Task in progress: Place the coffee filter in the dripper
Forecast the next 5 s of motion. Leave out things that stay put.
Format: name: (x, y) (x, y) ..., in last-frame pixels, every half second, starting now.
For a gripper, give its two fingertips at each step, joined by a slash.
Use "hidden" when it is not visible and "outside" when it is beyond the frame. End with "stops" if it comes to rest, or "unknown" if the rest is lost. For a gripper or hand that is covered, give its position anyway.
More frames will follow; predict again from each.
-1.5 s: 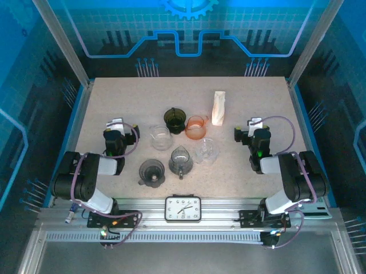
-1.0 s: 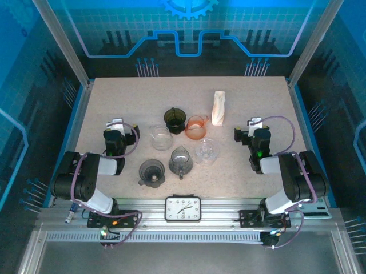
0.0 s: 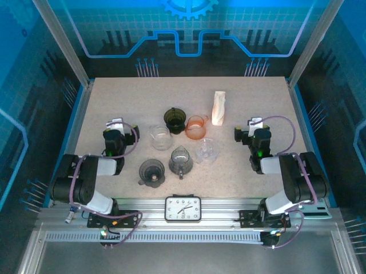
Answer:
smoky gray coffee dripper: (152, 173) (152, 173) (152, 173) (152, 173) (152, 172) (150, 170) (151, 165) (161, 150) (178, 147) (180, 149) (179, 150)
robot's left gripper: (113, 129)/(133, 127) (107, 118)/(127, 113) (108, 118)/(116, 103) (136, 132)/(144, 123) (135, 168)/(143, 163) (138, 173)/(141, 171) (139, 168)/(139, 167) (154, 151)/(155, 150) (171, 145)/(171, 144) (170, 145)/(170, 145) (168, 148)/(170, 148)
robot's right gripper: (240, 127)/(259, 126) (240, 120)/(261, 119) (250, 112)/(269, 121) (215, 137)/(233, 137) (212, 143)/(230, 142) (214, 144)/(233, 143) (215, 144)/(234, 143) (216, 143)/(235, 143) (218, 144)/(237, 144) stops

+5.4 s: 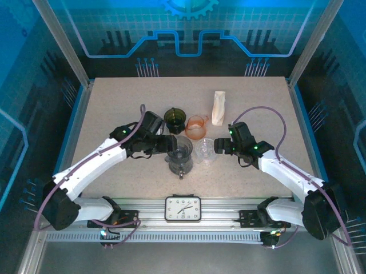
white paper coffee filter: (218, 107) (218, 107) (218, 107) (218, 107) (218, 107) (218, 107) (219, 108) (219, 109) (219, 107) (221, 102) (202, 126)
robot's left gripper: (160, 148)/(174, 146) (154, 136)/(172, 133) (147, 139)/(165, 137) (144, 141)/(161, 139) (142, 142)/(160, 139) (142, 143)/(160, 140) (141, 143)/(159, 139) (141, 143)/(159, 139) (141, 143)/(159, 139) (141, 144)/(159, 140) (141, 147)/(159, 143)
robot's right gripper: (219, 144)/(238, 144) (228, 127)/(240, 129) (216, 126)/(227, 126) (214, 106)/(220, 107) (213, 104)/(218, 106) (211, 105)/(216, 106) (213, 107)/(214, 107) (214, 109)/(214, 109) (215, 103)/(215, 103) (221, 99)/(221, 99) (205, 133)/(206, 132)

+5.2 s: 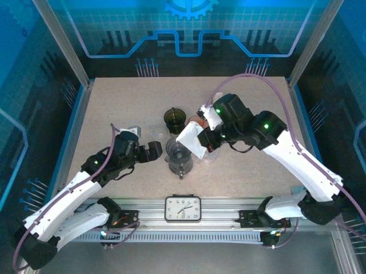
white paper coffee filter: (192, 139) (185, 143) (179, 144) stops
robot's left gripper: (140, 150)/(159, 147) (141, 153)/(160, 149) (143, 153)/(161, 150) (144, 153)/(162, 150) (146, 154)/(164, 150) (150, 147)/(167, 143) (162, 141)/(176, 140) (163, 148)/(170, 148) stops
robot's right gripper: (200, 139)/(200, 139) (189, 145)/(190, 145) (181, 149)/(181, 149) (179, 153)/(180, 153) (177, 152)/(181, 149) (181, 152)/(191, 145) (190, 143)/(201, 137) (191, 142)/(201, 136) (189, 141)/(194, 138) (189, 141)/(191, 140) (186, 143)/(195, 137)

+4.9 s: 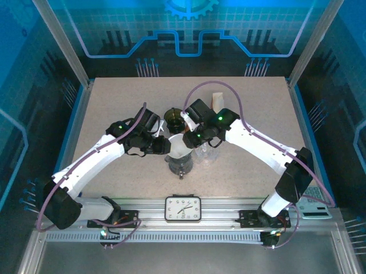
robot's right gripper: (188, 142)/(193, 139) (181, 146)/(192, 139) (180, 150)/(190, 143) (180, 153)/(190, 145) (180, 153)/(191, 145) (180, 152)/(190, 145) (180, 152)/(190, 145) (180, 152)/(190, 145) (180, 144)/(192, 137) (185, 143)/(197, 136) (186, 141)/(199, 134)

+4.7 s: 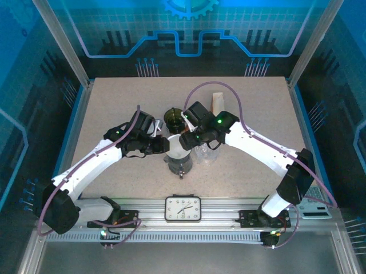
clear glass carafe: (161, 138) (161, 138) (161, 138) (161, 138) (161, 138) (161, 138) (159, 140) (155, 145) (151, 151) (149, 153) (147, 154)
robot's left gripper: (165, 148)/(169, 148) (162, 149)/(171, 147) (158, 147)/(168, 145) (140, 138)/(152, 133) (149, 137)/(157, 132) (150, 136)/(154, 134) (151, 138)/(152, 138) (146, 141)/(146, 141) (141, 149)/(141, 149) (137, 151)/(137, 151) (136, 153)/(136, 152)
robot's right gripper: (185, 143)/(197, 136) (187, 140)/(199, 133) (193, 133)/(206, 127) (208, 142)/(222, 137) (209, 150)/(222, 145) (213, 156)/(226, 152) (212, 163)/(224, 159) (205, 173)/(214, 170) (193, 176)/(201, 173) (192, 173)/(199, 170) (198, 161)/(207, 160)

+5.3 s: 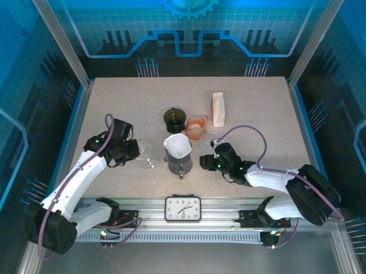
smoky gray coffee dripper: (178, 150) (178, 150) (178, 150) (177, 149) (169, 143) (158, 134) (149, 126) (146, 124) stops
smoky gray glass carafe: (181, 162) (181, 162) (181, 162) (179, 161) (172, 155) (162, 146) (154, 138) (151, 136) stops
white paper coffee filter: (178, 146) (178, 146) (178, 146) (176, 145) (168, 139) (158, 129) (148, 121) (146, 119) stops
clear glass carafe: (146, 155) (146, 156) (145, 156) (143, 158) (142, 161) (143, 165) (145, 166) (150, 168) (165, 169) (181, 168) (185, 168)
robot's left gripper: (135, 154)/(135, 154) (134, 154)/(135, 154) (133, 154)/(133, 154) (132, 155)/(132, 155) (131, 159)/(131, 159) (130, 164)/(131, 163) (131, 165)/(131, 165) (136, 166)/(137, 166) (157, 165)/(157, 165) (175, 163)/(175, 163) (174, 163)/(181, 163)
robot's right gripper: (202, 158)/(211, 157) (199, 165)/(208, 162) (193, 175)/(200, 171) (186, 170)/(192, 167) (179, 165)/(185, 162) (169, 155)/(175, 153) (158, 146)/(164, 144) (164, 151)/(171, 149) (185, 149)/(193, 146) (208, 152)/(218, 149) (211, 155)/(223, 152)

